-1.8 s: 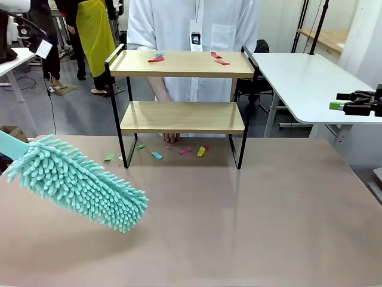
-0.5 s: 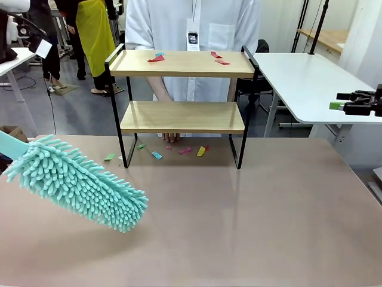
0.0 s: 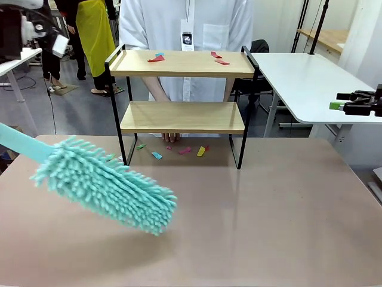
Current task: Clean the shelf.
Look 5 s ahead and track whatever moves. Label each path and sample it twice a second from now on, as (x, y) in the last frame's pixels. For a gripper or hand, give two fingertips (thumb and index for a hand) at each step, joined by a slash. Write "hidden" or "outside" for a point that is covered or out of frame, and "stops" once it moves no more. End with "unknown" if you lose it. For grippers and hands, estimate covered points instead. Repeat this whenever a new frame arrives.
turquoise microfiber duster: (91, 179) (174, 168) (206, 168) (212, 167) (218, 166) (223, 164) (221, 158) (221, 154) (225, 156) stops
robot's left gripper: outside (120, 149)/(116, 151) (176, 165)/(170, 167) (194, 164)/(188, 166) (208, 178)/(202, 179) (227, 183)/(222, 185) (227, 178)/(222, 180) (232, 173)/(228, 174) (242, 184)/(238, 185) (240, 185)/(236, 186) (239, 186)/(234, 187)

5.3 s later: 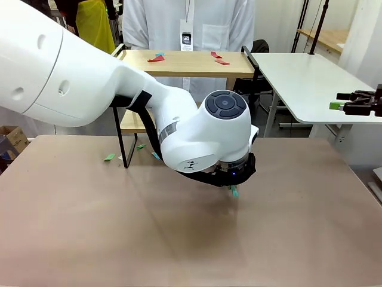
turquoise microfiber duster: (222, 157) (214, 157) (191, 157) (170, 157) (152, 157) (142, 155) (142, 155) (141, 151) (141, 151) (139, 151) (133, 152)
blue paper scrap: (157, 155) hidden hidden hidden hidden (119, 161) (119, 161) hidden hidden hidden hidden
robot's left gripper: (235, 186)/(231, 187) (227, 188)/(223, 189) (199, 187)/(195, 188) (174, 188)/(170, 189) (147, 188)/(143, 189) (143, 186)/(139, 187) (146, 183)/(141, 184) (146, 174)/(142, 175) (139, 175)/(135, 176) (125, 170)/(121, 169) (105, 170)/(102, 169)

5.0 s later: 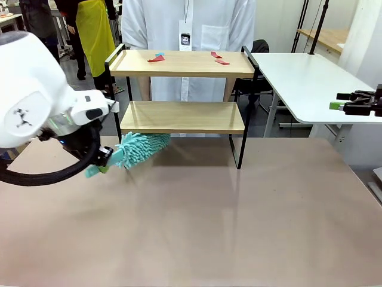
turquoise microfiber duster: (133, 152) (121, 152) (78, 132) (66, 134) (55, 136) (57, 139) stops
hand on the right: outside outside outside outside outside outside outside outside (202, 35)/(196, 36) (199, 46)/(195, 51) (198, 49)/(195, 54)
robot's left gripper: (105, 170)/(102, 169) (74, 167)/(71, 165) (12, 132)/(10, 128) outside outside outside stops

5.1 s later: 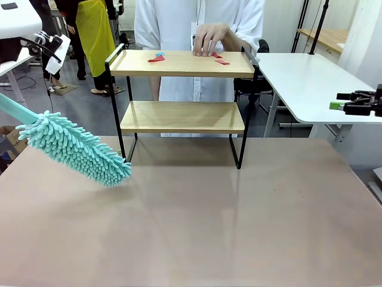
turquoise microfiber duster: (57, 139) (57, 139) (63, 127) (96, 64) (152, 14) (211, 2) hidden hidden (239, 14) (246, 22) (248, 33)
tiny pink paper scrap: hidden hidden hidden hidden (180, 61) (188, 145) (190, 166) stops
hand on the right: (198, 49)/(195, 54) (198, 49)/(195, 54) (198, 49)/(195, 54) (201, 28)/(195, 26) (210, 66)/(210, 70) outside outside outside outside outside outside
robot's left gripper: outside outside outside outside outside outside outside outside (247, 20)/(239, 21) (270, 33)/(263, 34) (269, 66)/(262, 67)

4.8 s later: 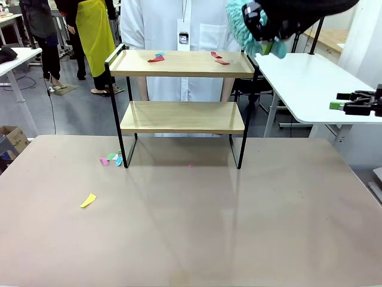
turquoise microfiber duster: (254, 30) (240, 39) (227, 47) (201, 52) (157, 51) (133, 47) (121, 42) (110, 37) (115, 11) (131, 2) (151, 31)
wide red paper scrap: (157, 59) (157, 59) (157, 59) (149, 60) (131, 62) (122, 83) (120, 117) (118, 151) (118, 164) stops
blue paper scrap: (159, 54) (159, 54) (159, 54) (150, 55) (128, 57) (117, 76) (113, 108) (110, 140) (109, 152) stops
curled red paper scrap: (215, 55) (208, 54) (201, 54) (180, 53) (139, 54) (121, 73) (117, 104) (113, 135) (111, 148) stops
red paper strip: (222, 62) (213, 61) (204, 60) (182, 61) (140, 64) (122, 64) (120, 64) (118, 64) stops
robot's left gripper: (273, 52)/(266, 53) (263, 80)/(257, 80) (257, 80)/(251, 81) (214, 69)/(208, 69) (169, 71)/(163, 71) (114, 69)/(108, 67) (107, 42)/(99, 40) (111, 55)/(104, 53) (116, 15)/(108, 15) (106, 9)/(100, 10) (80, 35)/(76, 34)

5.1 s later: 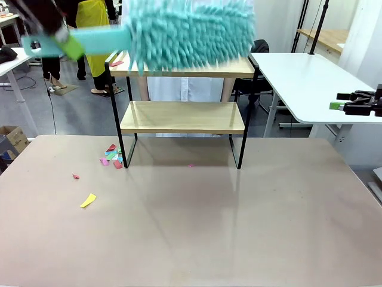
turquoise microfiber duster: (155, 37) (140, 84) (125, 131) (110, 178) (110, 178) (110, 178) (110, 179) (121, 178) (159, 168) (174, 161) (194, 154)
robot's left gripper: (79, 52)/(76, 51) (64, 131)/(64, 127) (36, 148)/(38, 145) (36, 147)/(38, 143) (36, 147)/(38, 143) (36, 147)/(38, 143) (36, 147)/(38, 143) (42, 153)/(44, 150) (90, 162)/(90, 158) (93, 166)/(93, 163) (122, 158)/(122, 155)
robot's right gripper: (337, 97)/(331, 105) (337, 97)/(331, 105) (337, 97)/(331, 105) (337, 97)/(331, 105) (337, 97)/(331, 105) (337, 97)/(331, 105) (337, 97)/(331, 105) (322, 92)/(320, 101) (299, 95)/(307, 102) (298, 98)/(307, 104) (295, 92)/(303, 98)

